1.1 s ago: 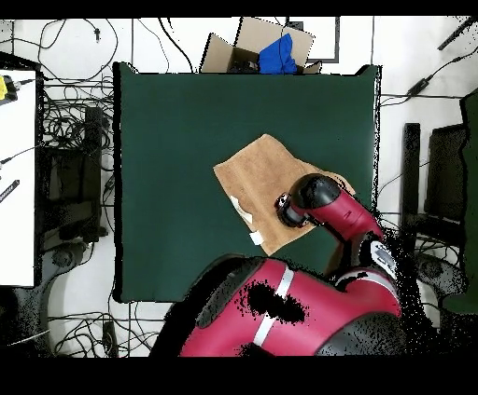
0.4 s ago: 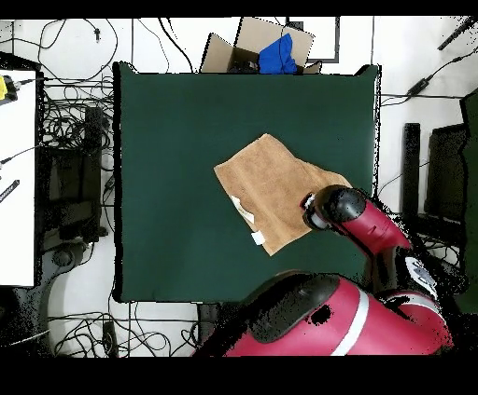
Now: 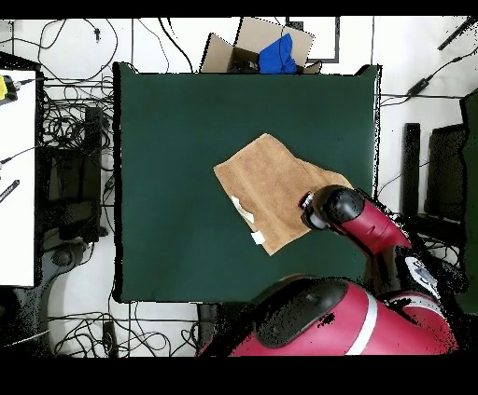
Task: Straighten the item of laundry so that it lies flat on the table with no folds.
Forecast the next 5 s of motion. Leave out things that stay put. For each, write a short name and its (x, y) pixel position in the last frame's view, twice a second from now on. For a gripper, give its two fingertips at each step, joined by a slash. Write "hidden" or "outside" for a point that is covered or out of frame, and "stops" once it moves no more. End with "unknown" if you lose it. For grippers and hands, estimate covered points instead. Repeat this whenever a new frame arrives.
gripper: (303, 206)/(314, 214) (303, 206)/(314, 214) (303, 214)/(315, 221) (298, 220)/(309, 227) (297, 219)/(308, 226) (292, 220)/(303, 226) (281, 221)/(293, 227) stops

